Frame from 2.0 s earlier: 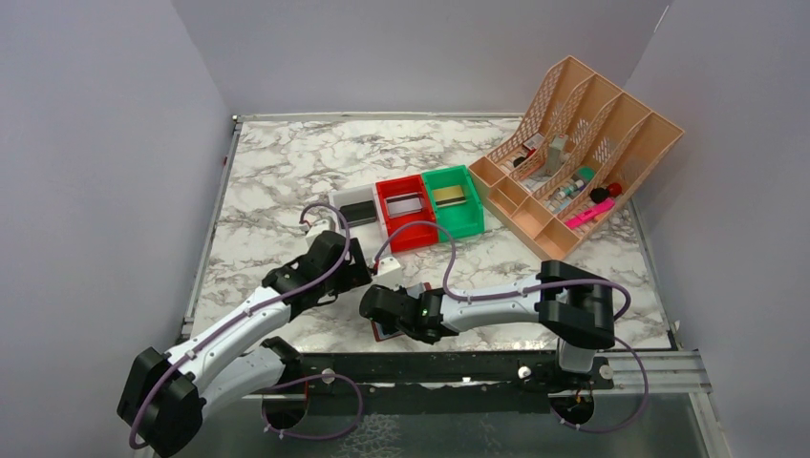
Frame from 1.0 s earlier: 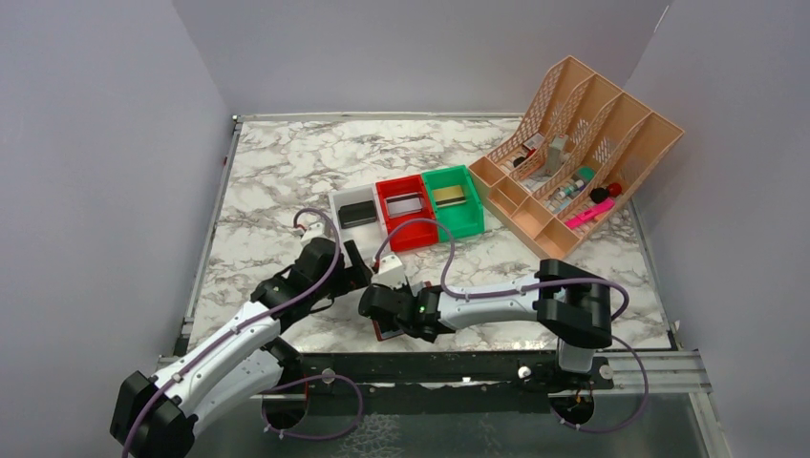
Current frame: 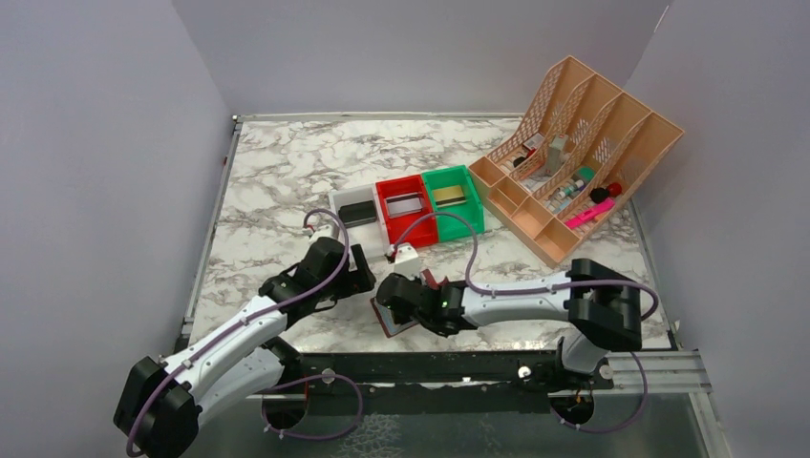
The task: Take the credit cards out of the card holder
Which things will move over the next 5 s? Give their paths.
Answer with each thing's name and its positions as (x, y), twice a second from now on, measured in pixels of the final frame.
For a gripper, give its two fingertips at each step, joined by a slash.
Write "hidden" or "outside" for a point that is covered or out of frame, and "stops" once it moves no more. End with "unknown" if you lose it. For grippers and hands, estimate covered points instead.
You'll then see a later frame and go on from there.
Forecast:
red card holder: (406, 305) (416, 299) (421, 299) (437, 296) (433, 294) (430, 296) stops
gold card with black stripe: hidden (406, 302) (411, 302) (427, 299) (424, 296) (421, 298) stops
robot's left gripper: (342, 286)/(374, 278) (371, 283)/(399, 280) (402, 287)/(421, 284) (417, 288)/(431, 285) (409, 284)/(429, 278) (406, 275)/(422, 267) (420, 283)/(428, 280) (435, 282)/(449, 279) (442, 294)/(461, 294) (415, 280)/(441, 280) (422, 290)/(445, 292)
robot's right gripper: (392, 303)/(392, 303) (408, 291)/(408, 291) (411, 292)/(411, 292) (423, 294)/(423, 294) (422, 289)/(422, 289) (417, 292)/(417, 292) (417, 293)/(418, 293) (436, 289)/(448, 289) (460, 291)/(463, 291) (438, 296)/(440, 296) (451, 298)/(453, 298)

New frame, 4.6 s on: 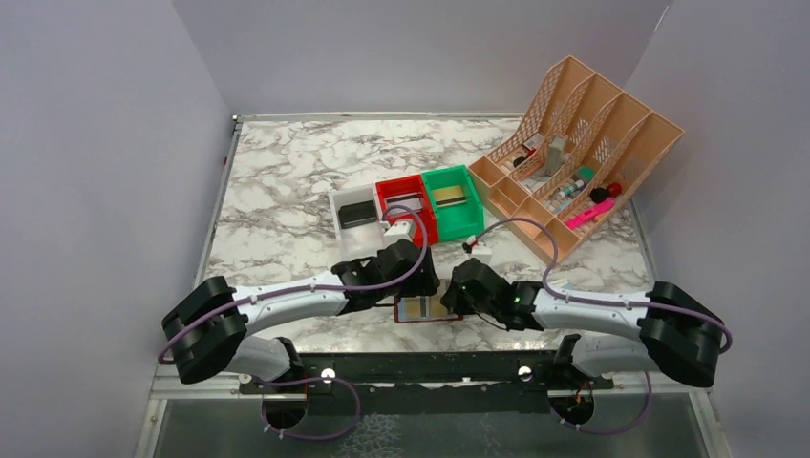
robot's left gripper: (412, 282)/(438, 282) (425, 291)/(447, 292) (434, 293)/(446, 294) (434, 293)/(438, 293) (430, 294)/(434, 294) (429, 296)/(432, 296) (430, 296)/(430, 296) (429, 300)/(429, 300) (422, 302)/(422, 302) stops

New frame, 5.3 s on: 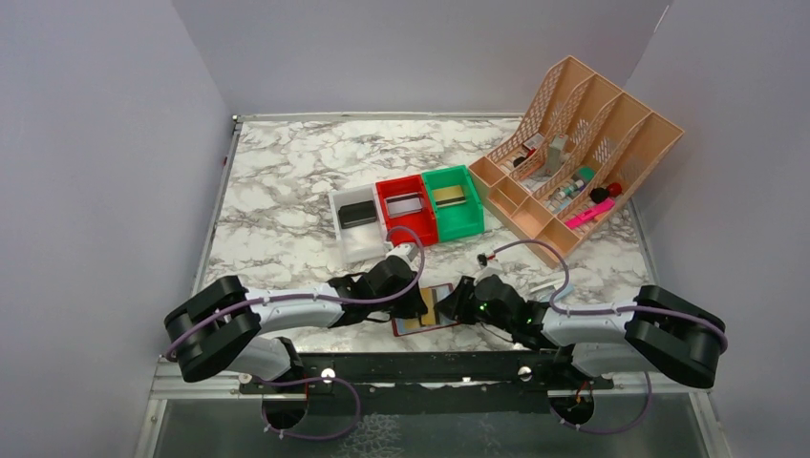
gold card with black stripe: (427, 306) (419, 301) (403, 288) (398, 279) (396, 268) (402, 267) (409, 265) (415, 264) (426, 257) (452, 225) hidden
robot's left gripper: (425, 310)/(428, 310) (418, 304)/(418, 304) (404, 292)/(404, 292) (397, 281)/(397, 281) (393, 272)/(393, 272) (400, 272)/(400, 272) (406, 270)/(406, 270) (409, 266)/(409, 266) (388, 251)/(409, 255) (339, 233)/(373, 236) (324, 241)/(360, 243)
robot's right gripper: (436, 306)/(442, 307) (439, 306)/(445, 307) (428, 277)/(437, 277) (423, 285)/(449, 283) (416, 280)/(437, 276) (409, 266)/(419, 263) (414, 264)/(417, 262) (422, 264)/(423, 264) (434, 258)/(434, 258) (459, 218)/(459, 218) (450, 190)/(450, 190)

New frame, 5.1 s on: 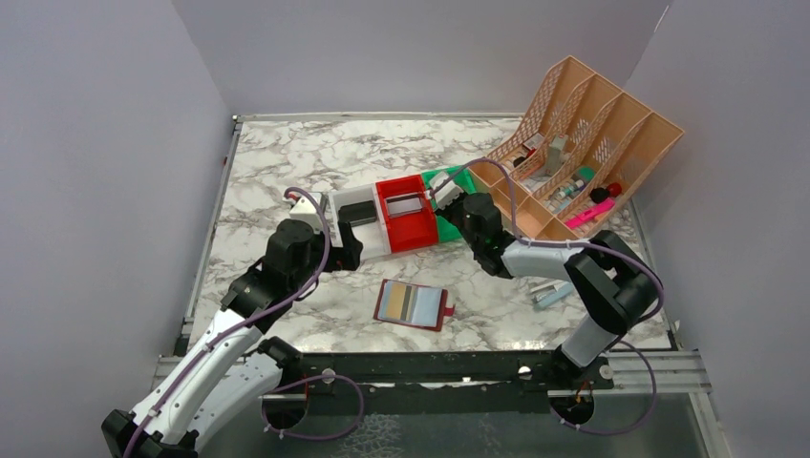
robot's left gripper: (324, 242)/(360, 243) (324, 243)/(360, 245) (324, 244)/(360, 246) (323, 246)/(360, 247) (323, 248)/(360, 249) (324, 248)/(360, 250) (325, 249)/(361, 251) (361, 274)/(385, 275) (376, 279)/(398, 281) (363, 268)/(389, 270) (361, 270)/(388, 272)
robot's right gripper: (449, 189)/(449, 189) (452, 187)/(452, 187) (450, 187)/(450, 187) (451, 190)/(451, 190) (450, 200)/(453, 194) (451, 189)/(457, 183) (433, 238)/(439, 237) (405, 302)/(408, 302) (413, 272)/(426, 271) (419, 219)/(446, 217) (409, 226)/(435, 222)

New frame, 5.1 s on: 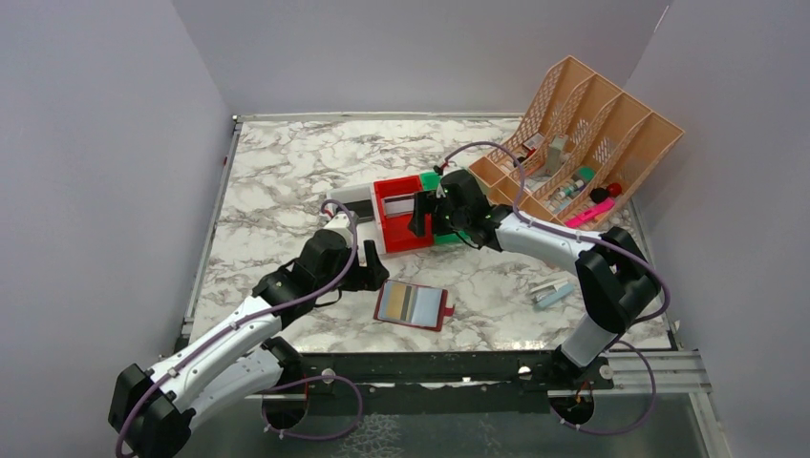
robot's left gripper: (360, 271)/(388, 273) (365, 275)/(391, 277) (381, 285)/(397, 286) (387, 291)/(401, 293) (395, 302)/(397, 302) (397, 301)/(398, 301) (397, 300)/(398, 300) (396, 300)/(397, 300) (394, 299)/(398, 300) (404, 293)/(414, 296) (408, 301)/(410, 302)
robot's right gripper: (408, 227)/(434, 223) (414, 245)/(435, 241) (412, 300)/(421, 299) (406, 309)/(413, 310) (409, 308)/(411, 309) (413, 308)/(414, 309) (414, 309)/(415, 309) (421, 310)/(421, 310) (425, 309)/(425, 309) stops

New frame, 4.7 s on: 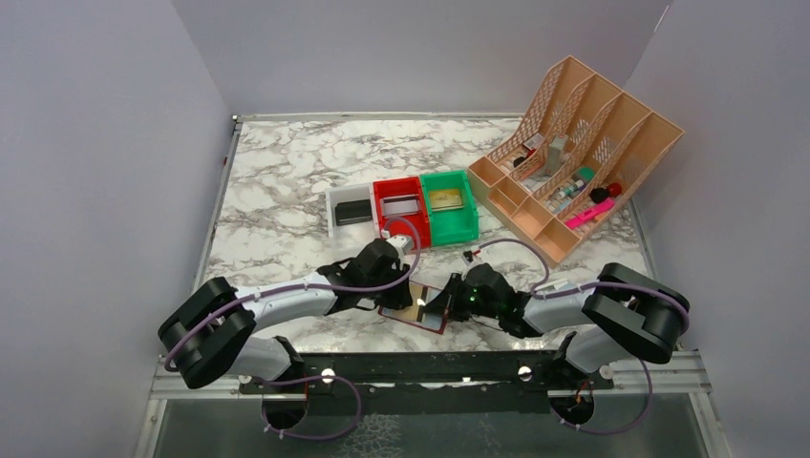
gold card with black stripe: (414, 302) (417, 302) (420, 301) (420, 301) (418, 301) (424, 299) (442, 286) (467, 266) (469, 242) (455, 217) (446, 201)
robot's left gripper: (406, 300)/(413, 302) (408, 301)/(410, 302) (407, 300)/(408, 301) (408, 302)/(410, 302) (410, 302)/(412, 303) (410, 302)/(412, 303) (399, 296)/(406, 299) (375, 258)/(409, 267) (339, 261)/(377, 268) (328, 257)/(367, 261) (317, 250)/(356, 251)
robot's right gripper: (425, 308)/(426, 308) (425, 302)/(427, 303) (434, 300)/(434, 300) (429, 304)/(431, 305) (425, 304)/(427, 306) (427, 304)/(427, 304) (448, 287)/(448, 287) (474, 273)/(474, 273) (476, 247)/(476, 247) (457, 206)/(457, 206) (452, 187)/(452, 187)

